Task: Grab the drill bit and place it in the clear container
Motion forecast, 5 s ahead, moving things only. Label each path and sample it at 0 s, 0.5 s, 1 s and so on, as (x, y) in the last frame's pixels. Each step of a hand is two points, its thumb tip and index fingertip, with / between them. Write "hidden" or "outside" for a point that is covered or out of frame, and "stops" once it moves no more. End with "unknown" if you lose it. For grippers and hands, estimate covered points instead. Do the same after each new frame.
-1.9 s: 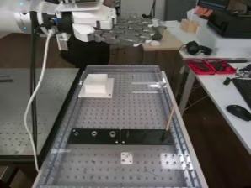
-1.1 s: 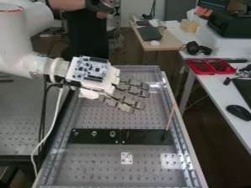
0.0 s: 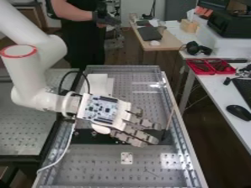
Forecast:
five-fingered robot hand: (131, 117)/(140, 116) (135, 124)/(145, 122) (141, 127)/(152, 126) (143, 131)/(152, 130) (144, 133)/(152, 131) (144, 132)/(152, 131) (144, 132)/(151, 130) (144, 133)/(151, 131) (145, 133)/(150, 132) (147, 128)/(152, 127) (148, 115)/(153, 114)
gloved human hand (left): (114, 24)/(120, 23) (117, 26)/(123, 26) (120, 29)/(126, 29) (116, 31)/(122, 32) (115, 32)/(120, 33) (115, 32)/(120, 33) (115, 32)/(120, 32) (116, 31)/(121, 32) (117, 31)/(122, 31) (121, 28)/(126, 28) (122, 20)/(128, 19)

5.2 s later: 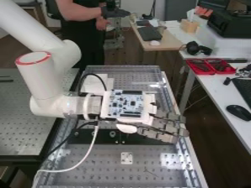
five-fingered robot hand: (148, 108)/(153, 107) (149, 73)/(155, 72) (148, 52)/(154, 49) (150, 63)/(158, 60) (152, 75)/(162, 72) (151, 70)/(164, 67) (147, 55)/(165, 53) (140, 46)/(160, 45) (135, 43)/(158, 44) (135, 40)/(159, 43) (130, 34)/(154, 35)
gloved human hand (left): (122, 15)/(129, 14) (122, 1)/(128, 0) outside outside (125, 15)/(133, 15) outside outside outside outside outside outside
bare human hand (right): (110, 23)/(105, 29) (111, 20)/(108, 25) (118, 18)/(115, 23) (118, 19)/(115, 24) (118, 20)/(115, 24) (128, 26)/(129, 27) (142, 32)/(147, 30) (143, 34)/(151, 33) (142, 36)/(150, 32) outside outside

